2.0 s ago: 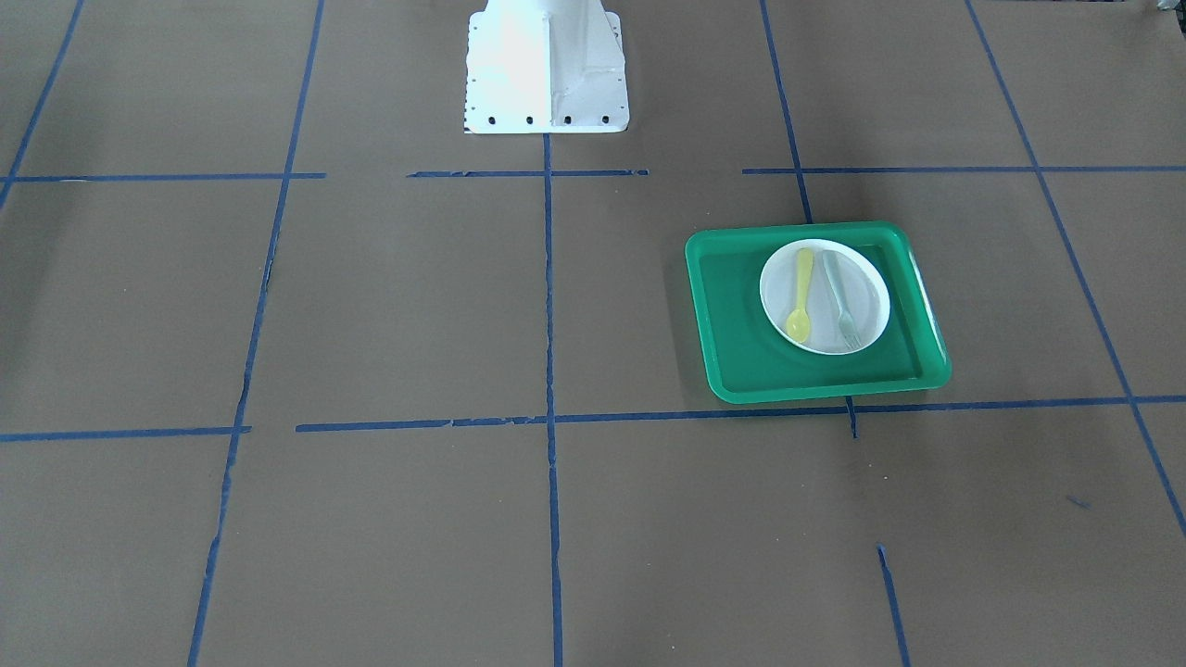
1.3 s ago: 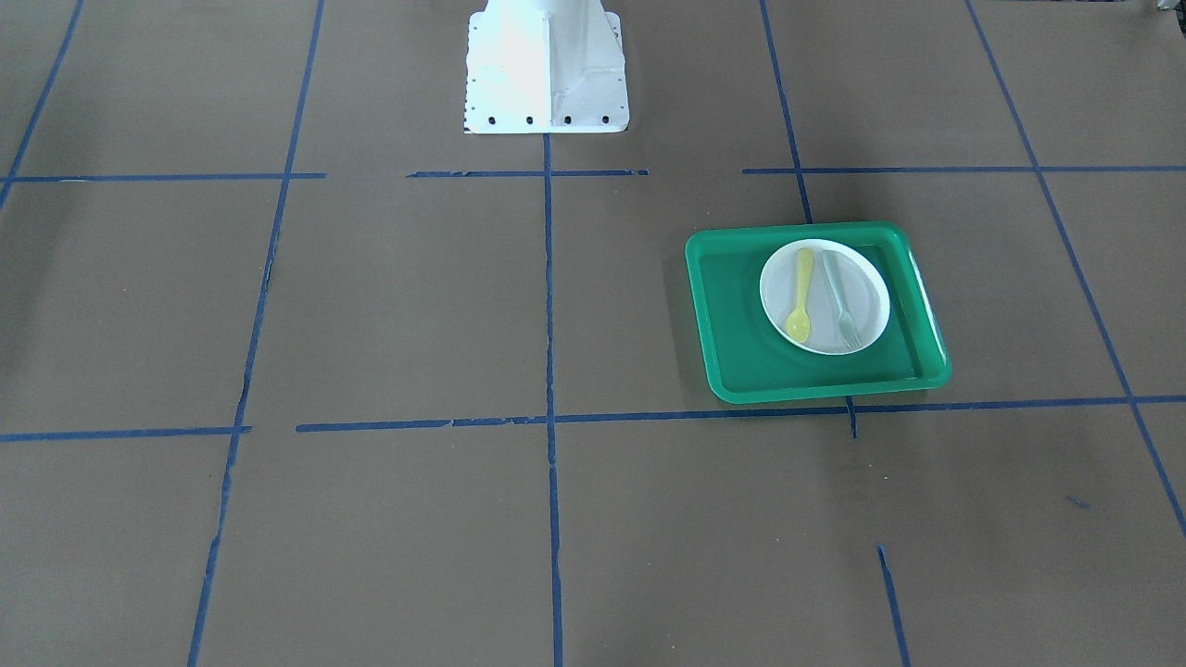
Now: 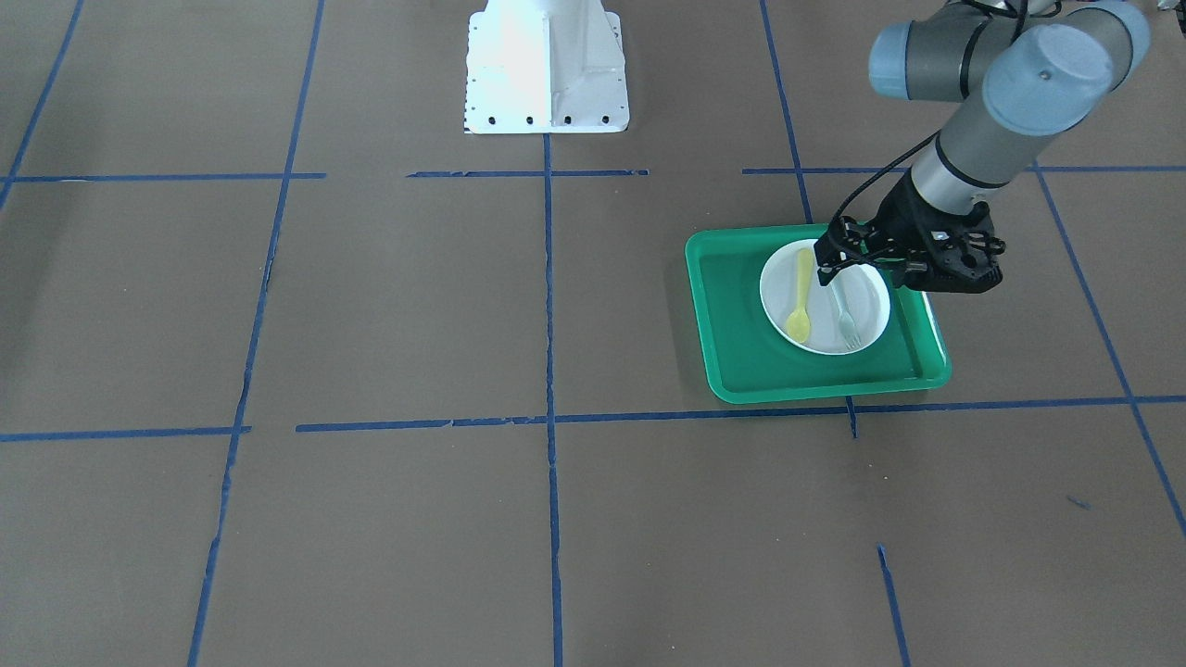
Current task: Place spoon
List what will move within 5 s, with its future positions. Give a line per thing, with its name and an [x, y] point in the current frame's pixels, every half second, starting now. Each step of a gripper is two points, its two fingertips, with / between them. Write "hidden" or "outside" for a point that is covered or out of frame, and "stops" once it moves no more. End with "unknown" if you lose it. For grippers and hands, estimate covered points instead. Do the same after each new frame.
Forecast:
yellow spoon: [801, 296] [801, 296] [801, 296] [801, 296] [800, 297] [799, 298] [802, 294] [808, 286] [807, 281] [773, 289] [751, 296]
robot's left gripper: [890, 288]/[822, 285] [850, 304]/[790, 303] [829, 305]/[778, 305] [822, 306]/[777, 306] [817, 305]/[774, 306] [809, 306]/[775, 306] [799, 306]/[789, 306] [801, 297]/[791, 297] [819, 276]/[808, 275] [779, 292]/[768, 292] [745, 304]/[735, 305]

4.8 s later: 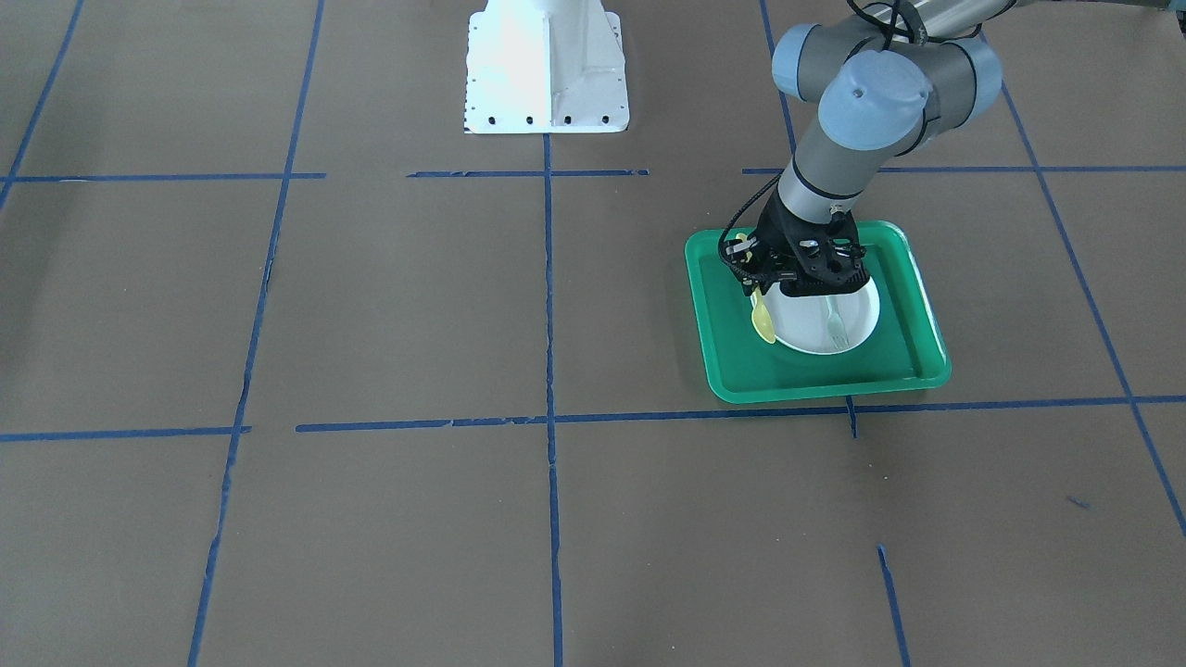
yellow spoon: [754, 293] [747, 299] [740, 306] stops
robot's left gripper: [757, 297]/[745, 297] [737, 309]/[727, 309] [738, 312]/[728, 313] [740, 314]/[729, 315] [761, 311]/[713, 314] [791, 310]/[726, 310] [928, 308]/[847, 301] [1172, 314]/[1079, 296] outside outside outside

